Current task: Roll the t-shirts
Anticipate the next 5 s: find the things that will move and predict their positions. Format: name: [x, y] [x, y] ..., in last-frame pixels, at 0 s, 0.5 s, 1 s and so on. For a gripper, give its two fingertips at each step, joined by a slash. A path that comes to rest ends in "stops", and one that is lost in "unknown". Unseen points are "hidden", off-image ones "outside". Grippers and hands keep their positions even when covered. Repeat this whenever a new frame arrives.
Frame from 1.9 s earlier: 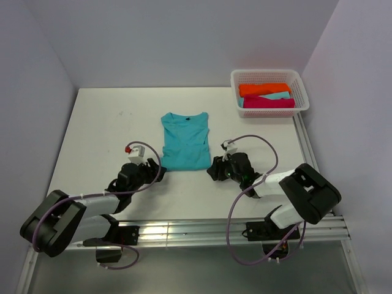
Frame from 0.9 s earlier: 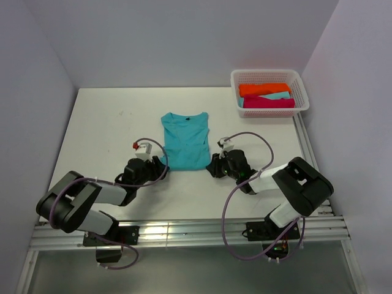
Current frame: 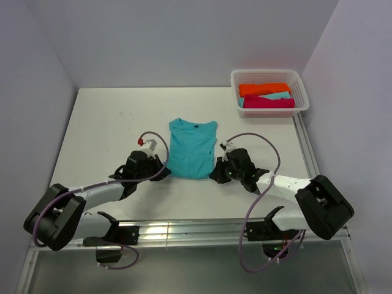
teal t-shirt: [192, 149] [196, 155] [198, 156] [199, 153] [201, 147] [202, 141] [203, 139] [204, 136] [203, 135] [200, 146] [199, 159]
robot's left gripper: [170, 171]/[170, 171] [173, 175]/[173, 175] [175, 175]/[175, 175] [176, 164]/[176, 164] [177, 157]/[177, 157] [179, 144]/[179, 144] [182, 138]/[182, 138] [183, 137]/[183, 137] [183, 135]/[183, 135] [176, 146]/[176, 146] [173, 167]/[173, 167]
robot's right gripper: [210, 176]/[210, 176] [212, 184]/[212, 184] [215, 180]/[215, 180] [219, 174]/[219, 174] [221, 163]/[221, 163] [221, 153]/[221, 153] [224, 148]/[224, 148] [224, 147]/[224, 147] [221, 146]/[221, 146] [212, 165]/[212, 165] [218, 181]/[218, 181]

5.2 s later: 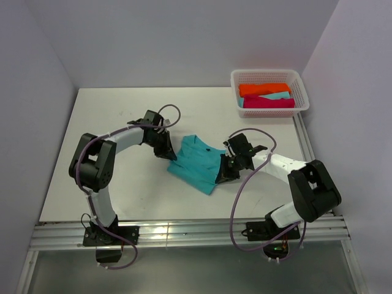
robot's left gripper: [175, 159]/[175, 159] [172, 149]/[180, 146] [155, 137]/[172, 131] [141, 170]/[153, 159] [151, 175]/[160, 162] [155, 171]/[164, 157] [144, 163]/[152, 148] [143, 166]/[151, 150] [143, 165]/[152, 149] [147, 166]/[156, 152] [154, 167]/[163, 155]
robot's right gripper: [217, 182]/[217, 182] [216, 179]/[224, 180] [215, 162]/[228, 162] [214, 163]/[232, 161] [196, 183]/[211, 170] [186, 188]/[197, 171] [187, 182]/[196, 167] [189, 177]/[195, 167] [191, 173]/[191, 173] [179, 175]/[179, 175] [174, 175]/[174, 176]

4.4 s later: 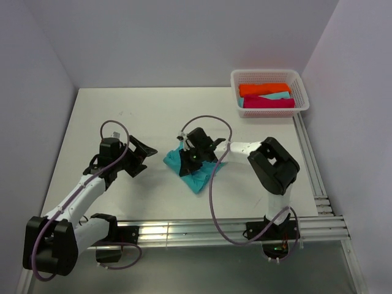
robot's left gripper: [146, 166]/[156, 151] [152, 167]/[162, 154] [158, 173]/[167, 161] [167, 160]/[172, 153] [171, 156]/[174, 154] [170, 156]/[173, 153] [171, 156]/[174, 154] [172, 158]/[175, 156] [173, 160]/[176, 157] [174, 161]/[176, 159] [164, 162]/[174, 151]
robot's right gripper: [180, 175]/[181, 175] [173, 176]/[174, 176] [176, 172]/[176, 172] [176, 172]/[177, 172] [177, 170]/[179, 172] [182, 163]/[194, 162] [167, 184]/[181, 169] [174, 183]/[186, 169] [179, 180]/[188, 168] [185, 177]/[186, 176] [190, 174]/[193, 173]

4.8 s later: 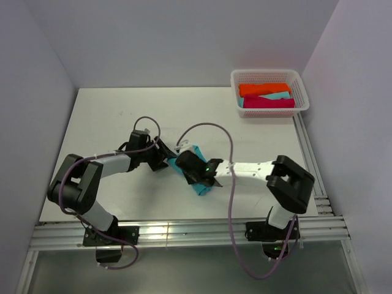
robot's left gripper: [167, 164]/[176, 156] [164, 163]/[174, 153] [172, 166]/[182, 158] [178, 159]/[180, 158] [177, 157]/[179, 155] [177, 158]/[179, 156] [178, 159]/[180, 157] [177, 162]/[181, 158] [173, 163]/[181, 155] [173, 160]/[182, 153] [163, 156]/[173, 148]
robot's right gripper: [188, 175]/[191, 174] [188, 171]/[190, 172] [188, 173]/[189, 173] [188, 173]/[189, 174] [190, 163]/[201, 161] [176, 182]/[189, 169] [186, 179]/[196, 167] [192, 176]/[194, 174] stops

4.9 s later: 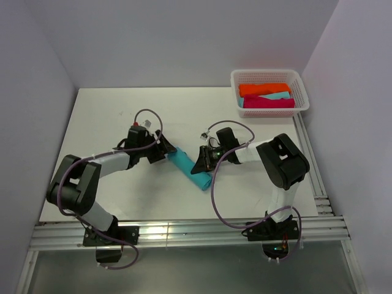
robot's left gripper: [165, 156]/[175, 149] [161, 159]/[171, 151] [165, 161]/[175, 152] [168, 159]/[176, 153] [174, 158]/[174, 158] [173, 161]/[173, 161] [172, 163]/[172, 163] stops
robot's right gripper: [192, 173]/[194, 173] [192, 174]/[193, 174] [191, 176]/[192, 175] [190, 176]/[192, 176] [190, 176]/[192, 176] [188, 171]/[199, 170] [203, 161]/[218, 166] [214, 174]/[223, 187] [214, 168]/[220, 182] [210, 170]/[217, 184] [209, 170]/[215, 181]

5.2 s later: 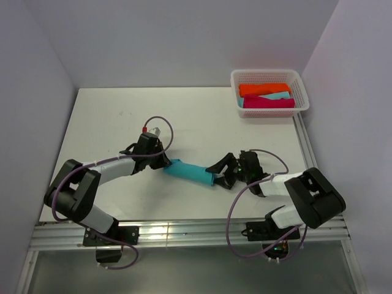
teal t-shirt: [189, 173] [189, 169] [205, 136] [225, 97] [236, 96] [204, 113] [205, 113] [214, 114] stops
white plastic basket: [269, 94] [269, 94] [269, 94] [269, 94] [268, 94] [233, 112] [218, 117] stops
rolled orange t-shirt: [264, 89] [264, 89] [264, 89] [264, 89] [263, 89] [228, 106] [214, 113] stops
rolled crimson t-shirt: [268, 102] [268, 102] [268, 102] [268, 102] [268, 103] [233, 122] [217, 129] stops
rolled light blue t-shirt: [266, 98] [266, 98] hidden hidden hidden hidden [215, 123] stops
robot's left gripper: [170, 163]/[170, 163] [170, 162]/[170, 162] [183, 115]/[183, 115] [215, 86]/[215, 86] [231, 90]/[231, 90] [204, 102]/[204, 102] [194, 107]/[194, 107] [194, 119]/[194, 119] [198, 108]/[198, 108] [197, 111]/[197, 111] [195, 112]/[197, 111]
robot's right gripper: [207, 170]/[213, 180] [209, 172]/[209, 172] [214, 128]/[214, 128] [239, 97]/[239, 97] [244, 100]/[244, 100] [210, 120]/[210, 120] [227, 113]/[227, 113] [229, 104]/[229, 104] [234, 103]/[234, 103] [234, 109]/[234, 109] [232, 107]/[236, 110]

